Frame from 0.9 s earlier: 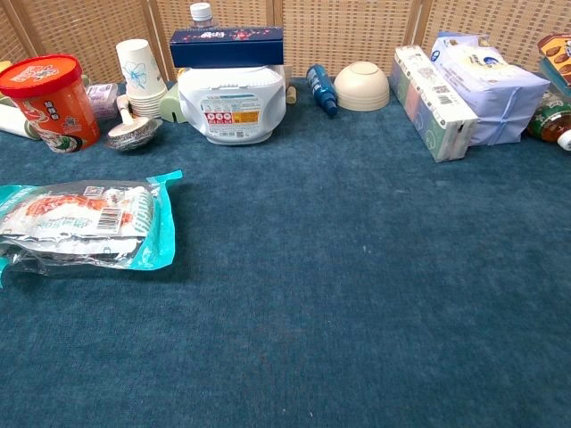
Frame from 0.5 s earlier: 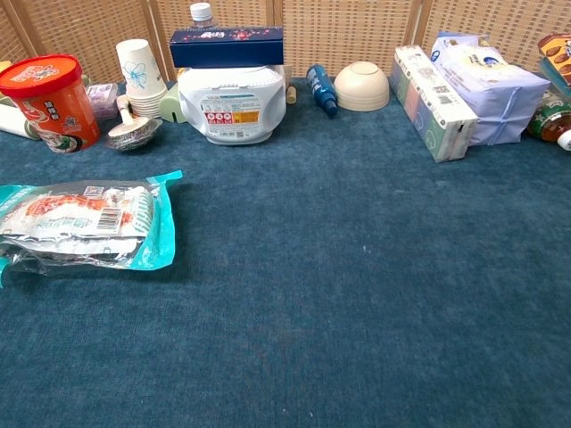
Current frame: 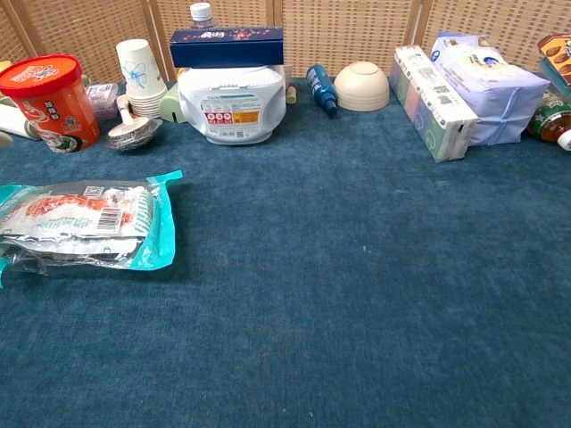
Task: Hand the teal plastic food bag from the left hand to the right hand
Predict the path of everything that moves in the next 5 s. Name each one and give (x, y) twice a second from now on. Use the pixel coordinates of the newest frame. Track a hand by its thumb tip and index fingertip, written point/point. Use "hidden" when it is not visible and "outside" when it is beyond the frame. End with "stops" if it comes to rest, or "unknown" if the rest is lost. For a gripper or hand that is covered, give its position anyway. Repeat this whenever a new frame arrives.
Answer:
teal plastic food bag: (86, 225) (88, 219) (92, 188) (114, 155) (172, 151) (236, 160) (290, 158) (323, 154) (335, 158) (378, 169) (398, 146)
left robot hand: outside (40, 256)/(61, 189) (46, 231)/(61, 159) (67, 196)/(93, 116) (114, 179)/(159, 105) (171, 176)/(217, 114) (219, 172)/(257, 117) (244, 164)/(277, 113) (237, 157)/(272, 102) (197, 142)/(247, 62) outside
right robot hand: outside outside outside outside (524, 197)/(483, 42) (503, 198)/(461, 39) (459, 208)/(414, 61) (426, 197)/(383, 105) (430, 153)/(395, 113) (441, 122)/(419, 101) (453, 78)/(437, 64)

